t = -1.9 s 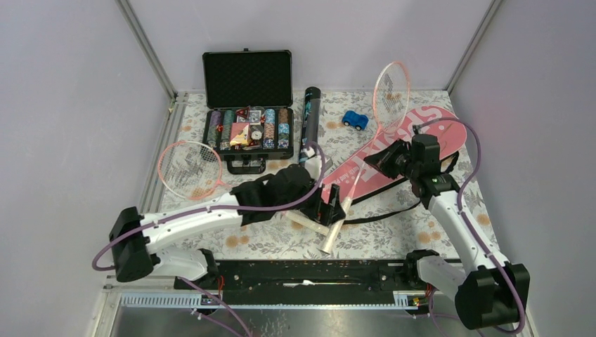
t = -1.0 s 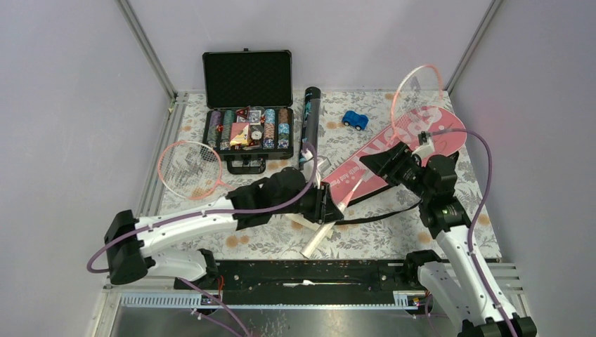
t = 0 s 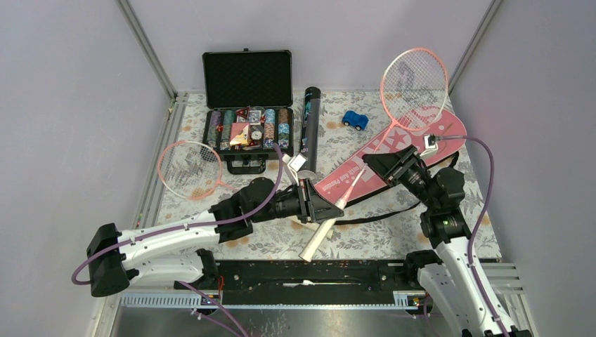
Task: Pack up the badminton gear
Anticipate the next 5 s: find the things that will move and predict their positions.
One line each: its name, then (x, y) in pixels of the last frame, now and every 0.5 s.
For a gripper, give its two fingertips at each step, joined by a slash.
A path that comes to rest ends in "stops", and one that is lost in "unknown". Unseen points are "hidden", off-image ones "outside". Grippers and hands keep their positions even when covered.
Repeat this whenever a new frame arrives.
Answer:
pink badminton racket: (383, 142) (387, 145) (401, 171) (416, 193) (423, 197) (424, 198) (425, 199) (426, 196) (426, 196) (423, 202) (415, 206)
robot's left gripper: (340, 212)/(343, 212) (327, 214)/(336, 215) (311, 170)/(330, 178) (339, 176)/(349, 191) (358, 184)/(365, 199) (362, 192)/(363, 194) (359, 193)/(359, 193) (358, 188)/(362, 196) (364, 191)/(364, 191) (367, 181)/(367, 182) (367, 173)/(368, 173)
robot's right gripper: (363, 155)/(365, 158) (364, 161)/(364, 161) (382, 190)/(382, 190) (401, 210)/(401, 210) (407, 216)/(407, 216) (408, 219)/(408, 219) (407, 219)/(407, 219) (408, 213)/(408, 213) (409, 213)/(409, 213) (406, 218)/(406, 218) (401, 219)/(401, 219)

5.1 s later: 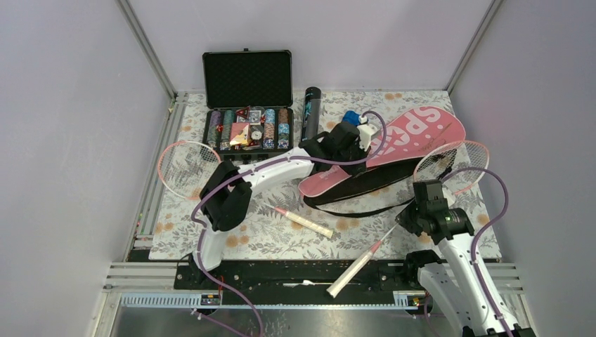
pink badminton racket: (413, 207) (404, 210) (395, 205) (387, 205) (385, 199) (390, 177) (393, 168) (397, 163) (395, 162) hidden hidden
pink racket bag: (394, 155) (393, 154) (394, 154) (391, 158) (387, 163) (390, 163) (393, 166) (398, 167) (397, 165) (388, 153) (385, 152)
robot's left gripper: (365, 169)/(366, 170) (370, 169)/(371, 169) (373, 169)/(374, 170) (375, 176)/(376, 176) (371, 185)/(371, 186) (371, 184)/(371, 184) (368, 186)/(368, 187) (366, 183)/(366, 184) (369, 170)/(370, 170) (359, 173)/(365, 174) (325, 155)/(335, 155)
robot's right gripper: (398, 220)/(398, 220) (393, 220)/(393, 220) (386, 214)/(386, 214) (370, 215)/(370, 215) (373, 205)/(373, 205) (378, 185)/(378, 185) (384, 176)/(384, 176) (391, 170)/(391, 170) (389, 157)/(389, 159) (394, 153)/(399, 166) (400, 160)/(408, 171)

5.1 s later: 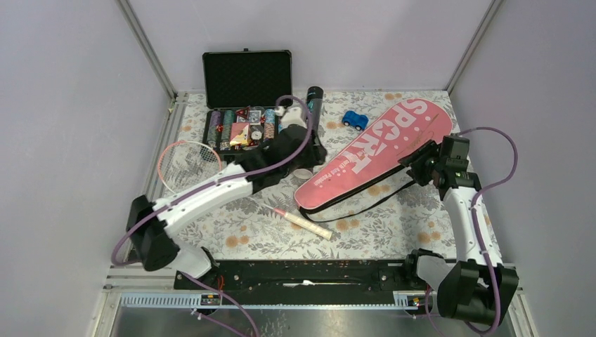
pink badminton racket: (236, 191) (236, 191) (236, 191) (236, 191) (236, 191) (228, 185) (256, 166) (303, 171) (317, 180) (320, 181) (342, 186)
robot's left gripper: (313, 153)/(325, 151) (244, 182)/(255, 172) (232, 190)/(241, 177) (235, 195)/(241, 181) (238, 193)/(239, 191) (232, 187)/(232, 186) (258, 173)/(259, 173) (306, 179)/(307, 179) (318, 189)/(320, 189) (323, 191)/(324, 191) (322, 193)/(337, 200)
robot's right gripper: (400, 160)/(408, 170) (373, 165)/(382, 172) (371, 165)/(379, 173) (371, 164)/(379, 171) (372, 165)/(380, 172) (370, 162)/(379, 169) (351, 175)/(359, 180) (329, 179)/(335, 181) (323, 174)/(329, 176) (320, 175)/(322, 176) (337, 179)/(337, 179)

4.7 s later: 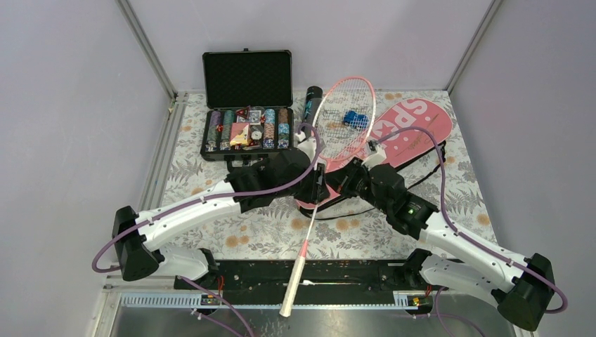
pink badminton racket: (321, 182) (362, 190) (390, 199) (397, 206) (399, 207) (401, 206) (398, 200) (392, 197) (392, 199) (388, 197) (381, 197)
robot's left gripper: (322, 192)/(329, 194) (319, 187)/(333, 194) (335, 182)/(346, 193) (347, 185)/(357, 197) (352, 188)/(352, 189) (360, 174)/(360, 174) (356, 177)/(356, 177) (358, 179)/(359, 179) (360, 175)/(361, 176) (363, 175)/(364, 175) (362, 181)/(363, 181)
robot's right gripper: (323, 175)/(323, 175) (362, 181)/(362, 181) (389, 197)/(389, 197) (399, 202)/(399, 202) (400, 203)/(400, 203) (401, 198)/(401, 198) (405, 197)/(405, 197) (392, 191)/(392, 191) (404, 197)/(404, 197) (392, 189)/(392, 189) (380, 189)/(380, 189)

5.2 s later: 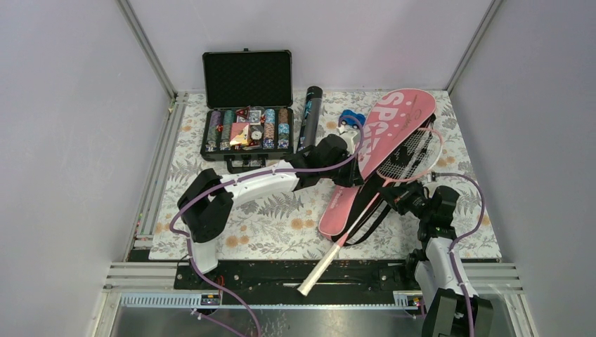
pink badminton racket: (377, 197) (373, 204) (372, 208) (374, 205) (375, 192) (372, 197) (364, 203) (363, 188) (364, 179) stops
pink racket bag: (381, 159) (375, 163) (369, 167) (368, 169) (367, 170) (363, 171) (359, 171) (357, 171) (358, 172) (366, 172) (366, 174)
blue toy car: (352, 119) (341, 115) (334, 113) (332, 112) (331, 112) (326, 110) (323, 109) (321, 108) (322, 109) (326, 110) (327, 110)
robot's left gripper: (363, 182)/(364, 183) (366, 187)/(366, 187) (363, 196)/(364, 196) (362, 198)/(363, 199) (362, 199)/(362, 200) (358, 199)/(358, 199) (359, 196)/(359, 197) (353, 203)/(354, 203) (348, 200)/(348, 200) (344, 206)/(344, 207) (347, 202)/(347, 202)
robot's right gripper: (378, 189)/(378, 189) (374, 192)/(374, 192) (372, 196)/(372, 196) (373, 193)/(373, 193) (376, 178)/(376, 178) (372, 182)/(372, 182) (361, 189)/(361, 189) (361, 174)/(361, 174) (362, 165)/(362, 165) (367, 157)/(367, 157) (371, 157)/(371, 157)

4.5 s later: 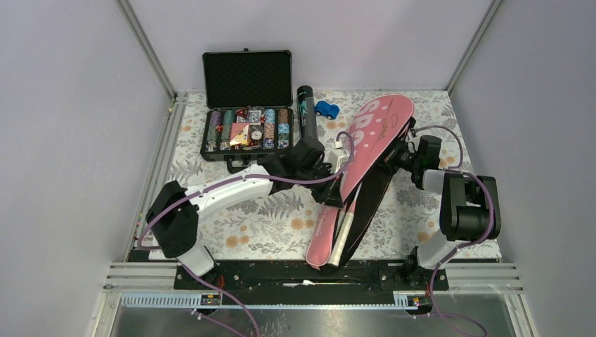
pink racket bag: (367, 172) (366, 174) (364, 175) (357, 176) (357, 176) (357, 176) (357, 178) stops
robot's left gripper: (343, 206)/(344, 207) (347, 202)/(347, 202) (346, 208)/(349, 210) (329, 197)/(346, 210) (292, 192)/(315, 206) (267, 198)/(292, 210) (288, 210)/(307, 223) (310, 219)/(328, 232) (324, 223)/(334, 226) (340, 239)/(346, 241) (344, 223)/(363, 238)
robot's right gripper: (368, 156)/(368, 156) (371, 157)/(371, 157) (371, 159)/(374, 165) (378, 170)/(389, 185) (370, 183)/(379, 195) (362, 190)/(369, 198) (365, 187)/(365, 187) (365, 194)/(372, 203) (361, 202)/(369, 213) (362, 207)/(362, 207) (363, 194)/(363, 194)

